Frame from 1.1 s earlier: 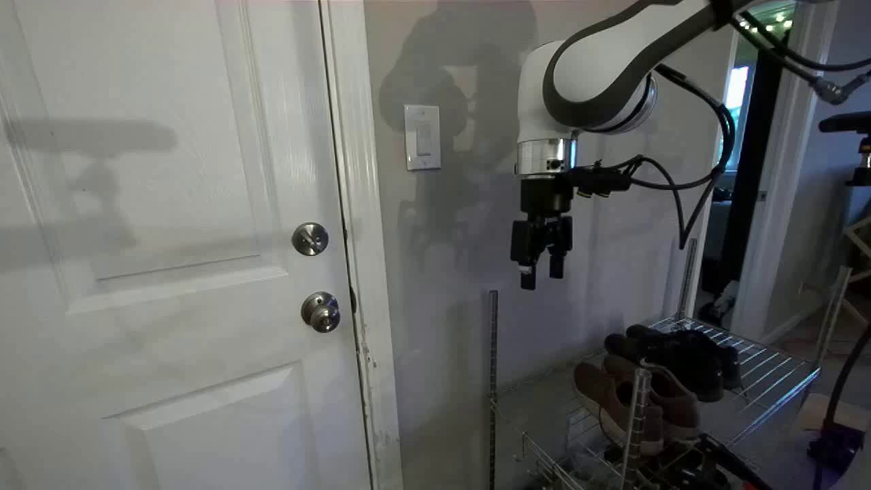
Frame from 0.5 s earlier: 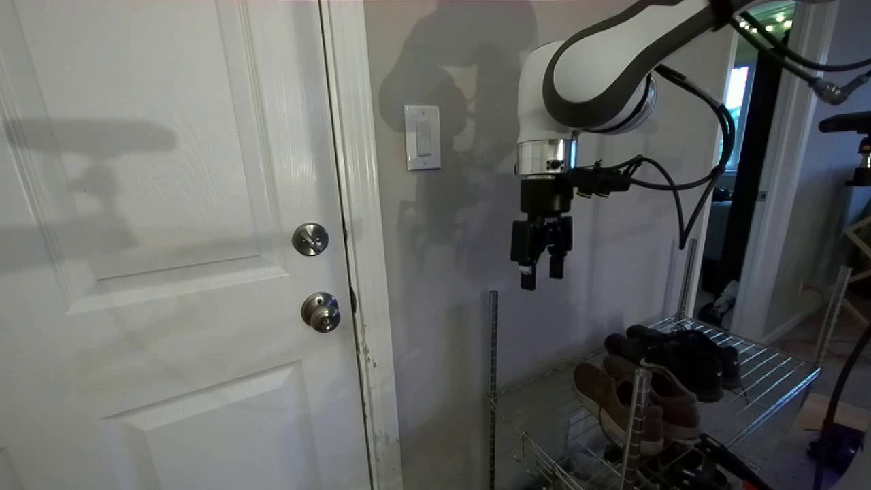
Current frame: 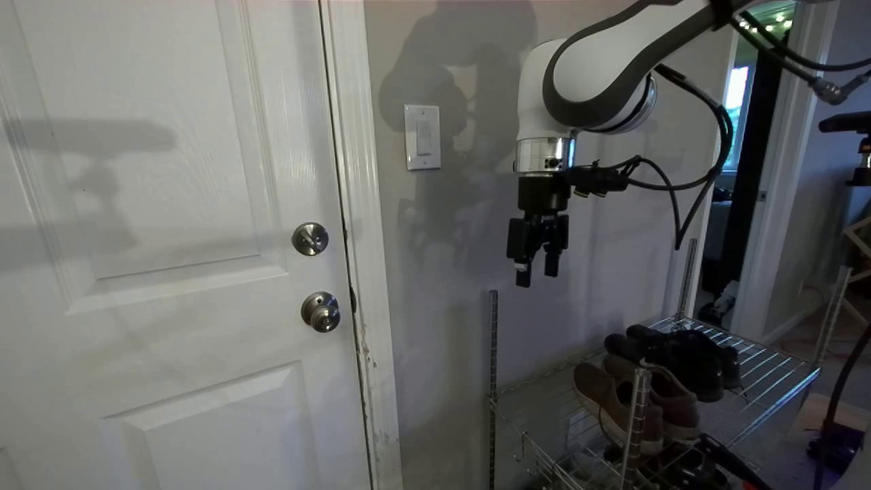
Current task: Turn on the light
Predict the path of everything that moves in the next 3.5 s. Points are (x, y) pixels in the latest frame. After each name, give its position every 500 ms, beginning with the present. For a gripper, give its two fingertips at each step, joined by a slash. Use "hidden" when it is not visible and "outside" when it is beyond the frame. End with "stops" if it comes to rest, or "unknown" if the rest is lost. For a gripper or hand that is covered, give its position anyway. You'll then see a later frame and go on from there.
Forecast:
black robot gripper: (523, 284)/(551, 275) (480, 256)/(496, 252) (456, 226)/(461, 225) (438, 192)/(441, 191) (429, 163)/(432, 163) (426, 138)/(429, 138) (426, 131)/(429, 131) (425, 128)/(427, 128)

